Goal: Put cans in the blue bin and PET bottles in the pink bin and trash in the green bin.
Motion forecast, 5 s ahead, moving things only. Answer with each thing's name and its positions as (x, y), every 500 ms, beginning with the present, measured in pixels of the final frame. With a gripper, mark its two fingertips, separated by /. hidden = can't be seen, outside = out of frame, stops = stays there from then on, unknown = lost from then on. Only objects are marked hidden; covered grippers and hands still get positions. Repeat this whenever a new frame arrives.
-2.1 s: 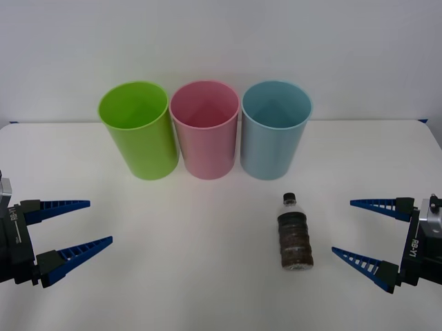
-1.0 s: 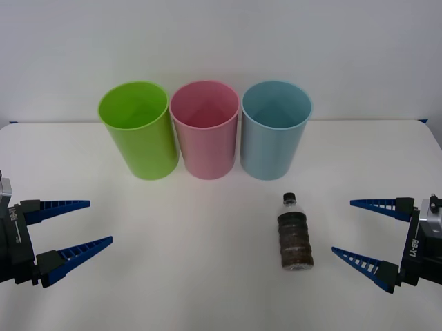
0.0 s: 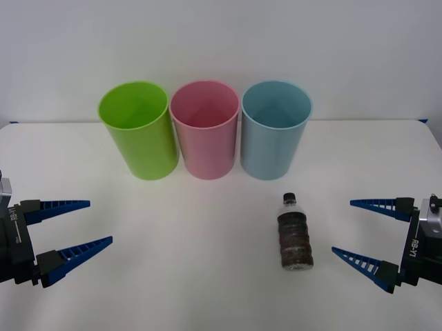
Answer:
PET bottle with dark drink and black cap: (294, 235) (294, 235) (294, 235) (294, 235) (294, 235) (294, 235) (294, 235) (294, 235) (295, 235) (295, 234) (292, 223)
robot's right gripper: (336, 248)/(352, 205) (342, 241)/(361, 197) (339, 241)/(363, 209) (320, 235)/(354, 218) (304, 231)/(342, 222) (281, 231)/(318, 223) (274, 230)/(310, 223) (274, 236)/(309, 230) (274, 237)/(297, 232) (283, 232)/(292, 230) (277, 220)/(285, 217)

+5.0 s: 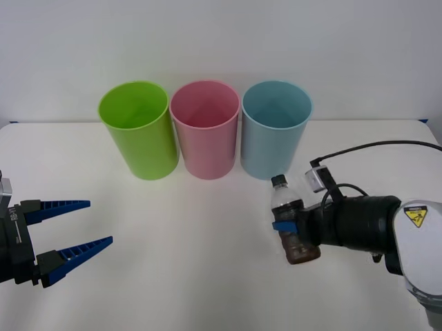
PET bottle with dark drink and black cap: (292, 223) (306, 220) (304, 172) (273, 107) (244, 88) (215, 68) (198, 67) (198, 79) (199, 93) (202, 126) (203, 143)
robot's right gripper: (277, 220)/(285, 217) (291, 223)/(296, 215) (287, 176)/(290, 165) (241, 80)/(250, 72) (208, 42)/(219, 36) (192, 45)/(202, 40) (184, 66)/(194, 62) (185, 76)/(195, 72) (175, 81)/(205, 67) (170, 81)/(206, 65) (175, 59)/(211, 43)

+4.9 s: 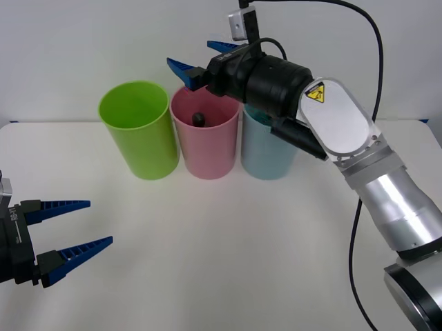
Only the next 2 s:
robot's right gripper: (171, 60)/(207, 44) (226, 93)/(254, 71) (282, 170)/(299, 134) (310, 230)/(322, 184) (321, 257)/(333, 208)

